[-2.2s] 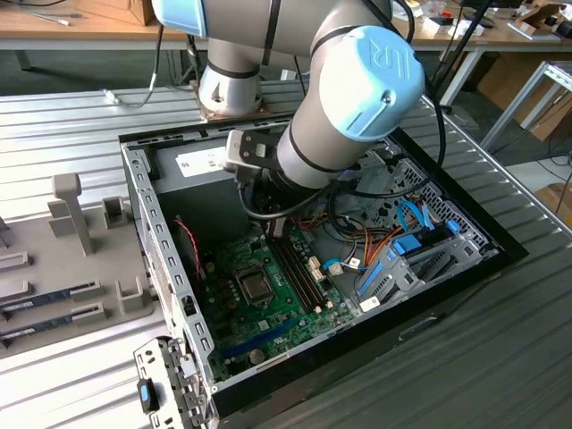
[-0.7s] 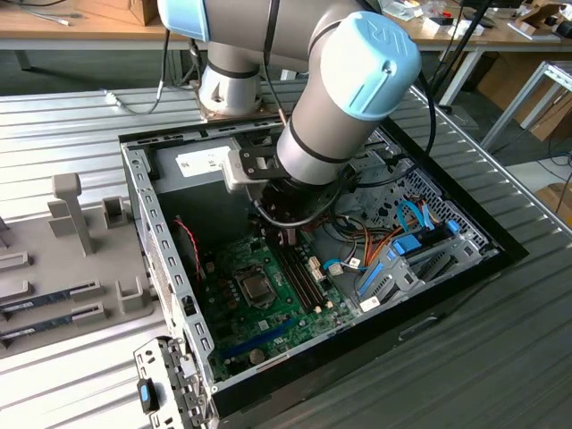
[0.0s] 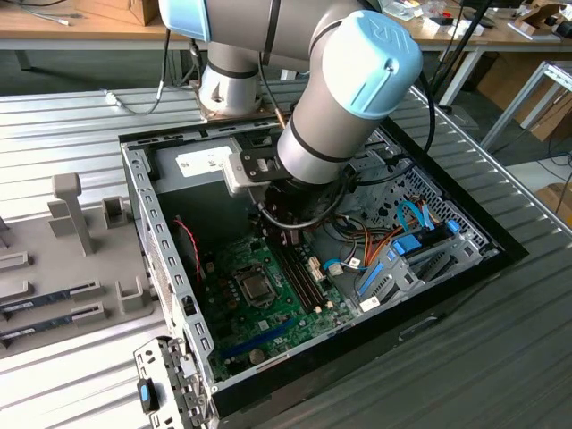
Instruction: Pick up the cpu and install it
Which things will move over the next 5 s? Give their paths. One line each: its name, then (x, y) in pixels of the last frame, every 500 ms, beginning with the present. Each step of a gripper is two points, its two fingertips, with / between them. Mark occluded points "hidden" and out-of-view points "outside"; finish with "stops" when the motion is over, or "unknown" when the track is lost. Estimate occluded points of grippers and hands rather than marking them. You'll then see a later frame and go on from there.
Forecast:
gripper: (259, 233)/(259, 233) (259, 233)/(259, 233) (263, 235)/(263, 235) (269, 238)/(269, 238) (276, 253)/(276, 254) (275, 264)/(275, 265) (277, 274)/(277, 274) (277, 273)/(277, 274) (276, 272)/(277, 273) (272, 274)/(272, 275) (269, 278)/(269, 278)

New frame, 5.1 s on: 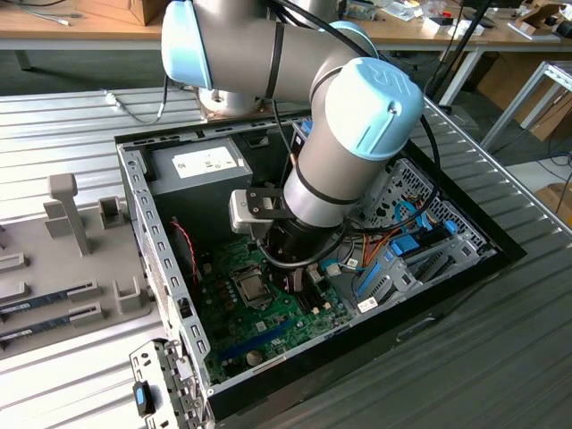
gripper: (269, 278)/(269, 279) (269, 278)/(269, 279) (268, 274)/(270, 283) (268, 272)/(270, 286) (269, 271)/(271, 285) (270, 271)/(271, 285) (271, 273)/(271, 286) (271, 275)/(270, 288) (272, 277)/(271, 290) (272, 277)/(271, 290) (271, 283)/(271, 283)

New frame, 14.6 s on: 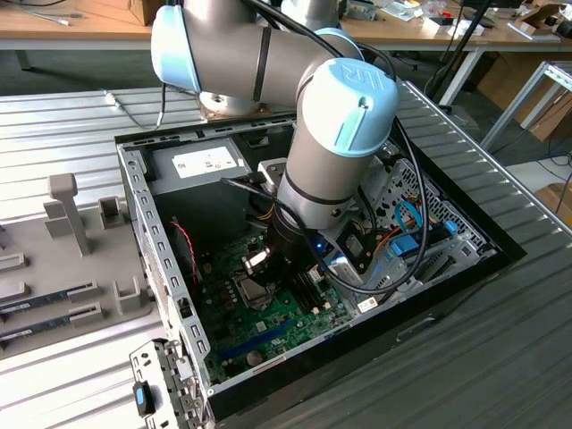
gripper: (281, 285)/(273, 288) (280, 286)/(275, 288) (280, 286)/(275, 287) (280, 284)/(276, 285) (281, 281)/(276, 283) (281, 279)/(276, 281) (279, 275)/(274, 277) (279, 272)/(274, 273) (278, 268)/(273, 270) (276, 263)/(271, 265) (275, 259)/(270, 261)

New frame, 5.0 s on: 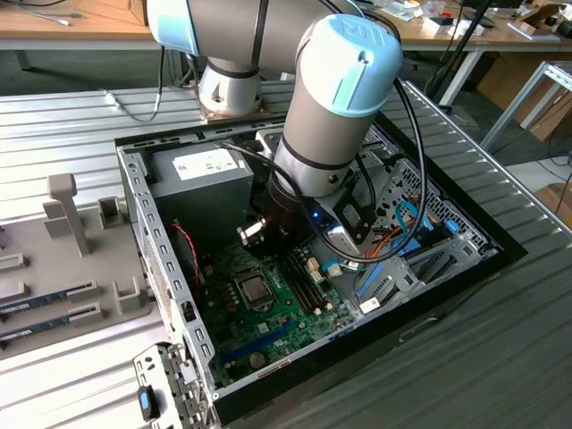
gripper: (275, 259)/(270, 261) (273, 255)/(268, 257) (271, 251)/(266, 253) (269, 247)/(264, 249) (268, 245)/(263, 246) (265, 239)/(260, 240) (265, 238)/(260, 240) (267, 238)/(258, 240) (269, 237)/(256, 241) (263, 239)/(262, 239) (264, 235)/(263, 235)

